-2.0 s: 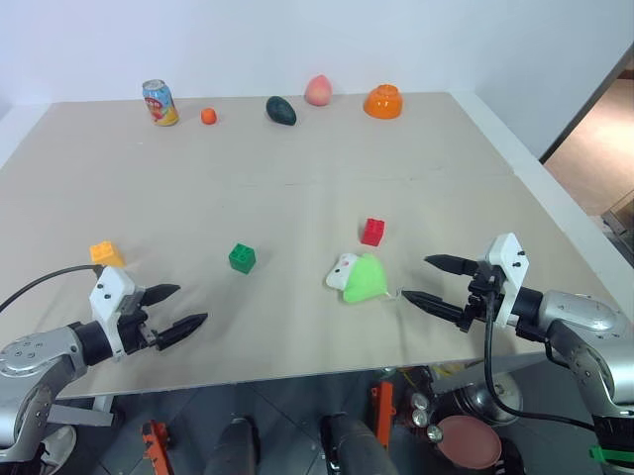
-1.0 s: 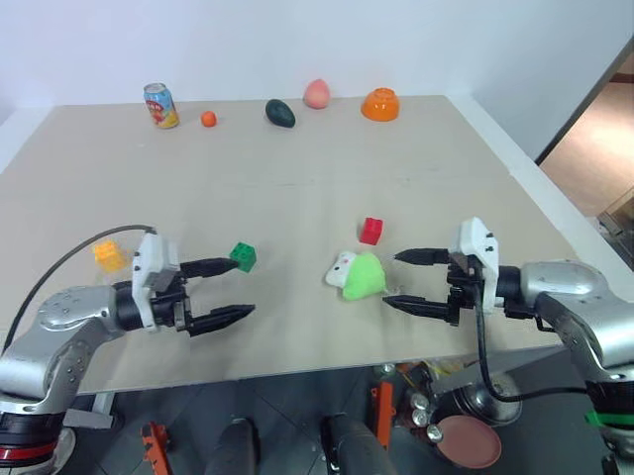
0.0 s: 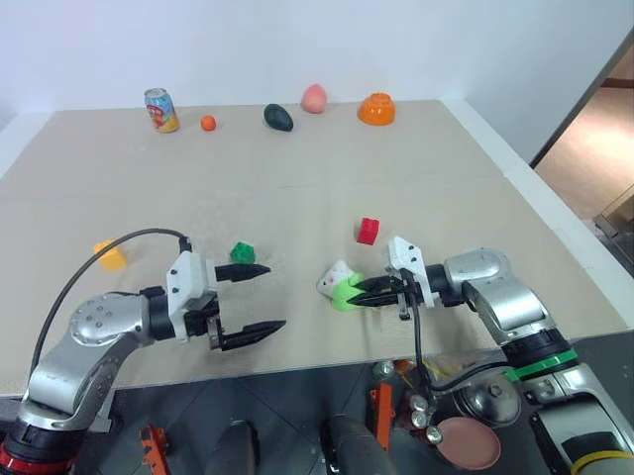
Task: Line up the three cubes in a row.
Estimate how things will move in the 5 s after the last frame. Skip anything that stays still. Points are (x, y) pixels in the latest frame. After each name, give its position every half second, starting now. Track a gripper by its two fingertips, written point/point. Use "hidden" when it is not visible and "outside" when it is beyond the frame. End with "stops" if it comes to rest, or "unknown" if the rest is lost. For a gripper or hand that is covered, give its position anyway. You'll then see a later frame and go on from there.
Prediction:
green and white plush mouse: (345, 287) (392, 262) (467, 228) (478, 238) (487, 242) stops
left gripper: (271, 269)/(286, 322) (308, 256)/(320, 308) (329, 255)/(338, 306) (327, 256)/(337, 306) (315, 261)/(326, 310) (303, 266)/(317, 314) (301, 264)/(317, 311) (288, 258)/(309, 299) (288, 249)/(313, 287) (285, 247)/(312, 284) (268, 249)/(292, 292)
right gripper: (353, 285)/(347, 302) (399, 264)/(390, 275) (471, 226)/(453, 233) (457, 223)/(428, 235) (417, 208)/(383, 235) (400, 242)/(360, 260) (388, 229)/(359, 240) (379, 228)/(350, 245) (375, 228)/(346, 243) (380, 226)/(361, 233) (378, 220)/(355, 233)

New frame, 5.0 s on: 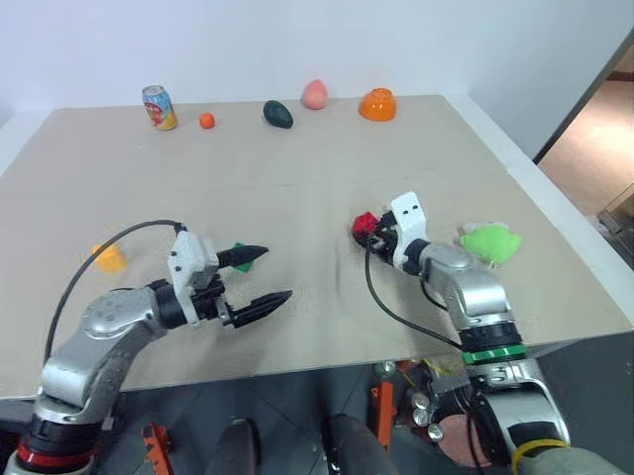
red cube: (365, 226) (338, 261) (329, 279) stops
green cube: (243, 257) (241, 257) (240, 256) (240, 256) (240, 256) (233, 258) (237, 256) (237, 256) (238, 250) (266, 241) (268, 260)
left gripper: (268, 249)/(292, 292) (233, 266)/(260, 312) (220, 269)/(248, 317) (223, 264)/(251, 312) (210, 254)/(242, 296) (162, 244)/(203, 263) (205, 259)/(240, 275) (216, 253)/(251, 265) (226, 253)/(248, 257) (257, 239)/(272, 256) (260, 256)/(272, 274)
right gripper: (378, 220)/(355, 233) (345, 249)/(331, 274) (333, 265)/(323, 294) (330, 266)/(326, 297) (331, 261)/(338, 299) (362, 171)/(352, 213) (345, 193)/(326, 236) (343, 203)/(323, 247) (345, 198)/(323, 242) (373, 255)/(361, 300) (387, 277)/(375, 323)

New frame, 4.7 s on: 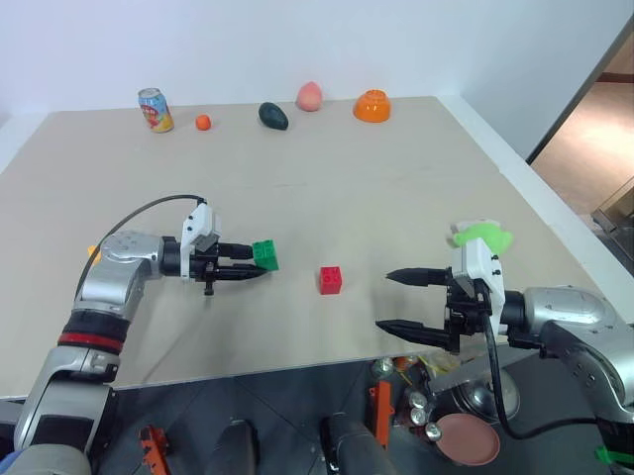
green cube: (265, 255) (271, 263) (277, 272) (283, 278) stops
left gripper: (256, 251)/(269, 269) (262, 258)/(274, 277) (269, 265)/(279, 285) (275, 271)/(283, 293) (273, 269)/(279, 300) (249, 256)/(256, 293) (181, 255)/(207, 279) (96, 265)/(152, 264) (68, 266)/(124, 261) (81, 256)/(128, 251) (89, 254)/(124, 249)
right gripper: (385, 276)/(375, 323) (388, 277)/(374, 323) (390, 278)/(373, 324) (392, 278)/(372, 324) (390, 275)/(370, 321) (379, 258)/(362, 305) (335, 217)/(319, 261) (279, 204)/(264, 247) (273, 206)/(261, 251) (282, 205)/(268, 248) (288, 202)/(272, 245)

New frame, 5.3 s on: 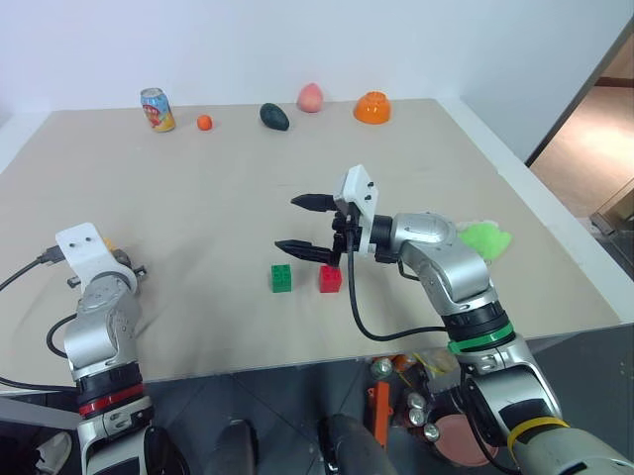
yellow cube: (103, 252) (175, 179) (228, 265) (232, 278) (234, 287) (234, 286) (235, 282) stops
left gripper: (94, 254)/(119, 251) (160, 183)/(188, 184) (220, 258)/(235, 278) (224, 269)/(237, 290) (226, 279)/(238, 299) (225, 278)/(237, 298) (227, 274)/(238, 294) (228, 270)/(240, 291) (226, 266)/(235, 303) (186, 248)/(202, 278) (140, 234)/(173, 253)
right gripper: (290, 201)/(274, 243) (345, 227)/(333, 273) (374, 249)/(358, 298) (380, 253)/(360, 300) (385, 252)/(363, 297) (386, 248)/(363, 294) (386, 245)/(363, 290) (385, 241)/(362, 287) (382, 239)/(359, 285) (385, 220)/(361, 259) (400, 198)/(369, 227)

